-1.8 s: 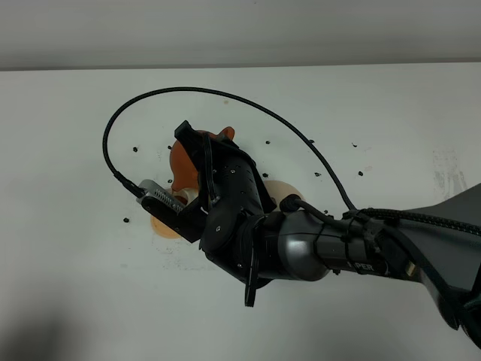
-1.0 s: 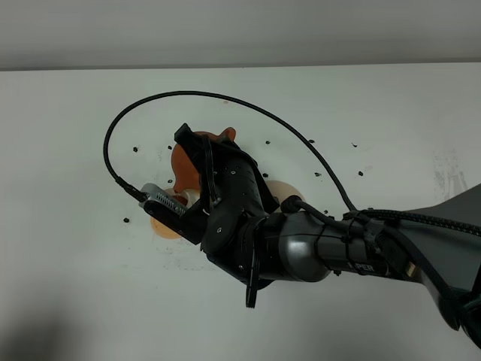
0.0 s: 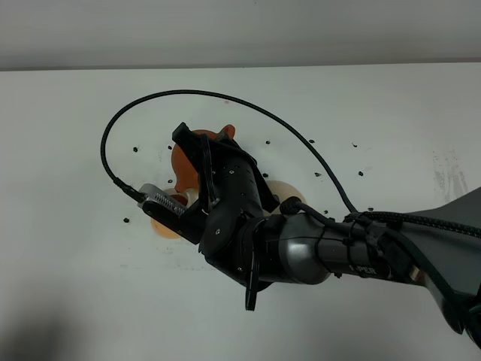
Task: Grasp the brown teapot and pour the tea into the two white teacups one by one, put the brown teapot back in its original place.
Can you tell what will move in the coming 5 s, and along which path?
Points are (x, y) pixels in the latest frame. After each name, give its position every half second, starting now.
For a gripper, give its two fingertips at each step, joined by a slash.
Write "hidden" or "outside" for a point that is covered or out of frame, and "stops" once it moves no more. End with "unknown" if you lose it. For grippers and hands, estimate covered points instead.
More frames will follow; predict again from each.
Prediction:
brown clay teapot: (201, 157) (201, 159) (200, 159) (199, 156) (198, 156) (196, 157) (194, 154) (199, 145) (208, 186) (182, 255) (207, 239)
black robot gripper: (221, 133)/(230, 139) (220, 134)/(229, 140) (219, 135)/(228, 140) (219, 130)/(228, 136) (218, 131)/(228, 137) (216, 132)/(226, 138) (216, 130)/(225, 137) (230, 131)/(236, 140) (240, 191)/(241, 197) (211, 272)/(216, 263) (233, 260)/(239, 252)

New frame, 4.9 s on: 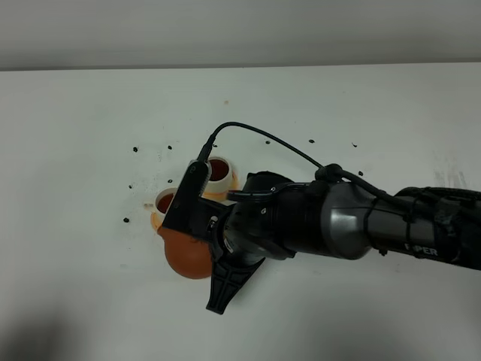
brown clay teapot: (197, 250) (258, 188) (271, 194) (273, 198) stops
black robot gripper: (224, 270)/(230, 262) (281, 213)/(288, 206) (292, 219)/(299, 212) (293, 223)/(301, 215) (295, 223)/(312, 208) (356, 198)/(373, 197) outside outside outside outside outside

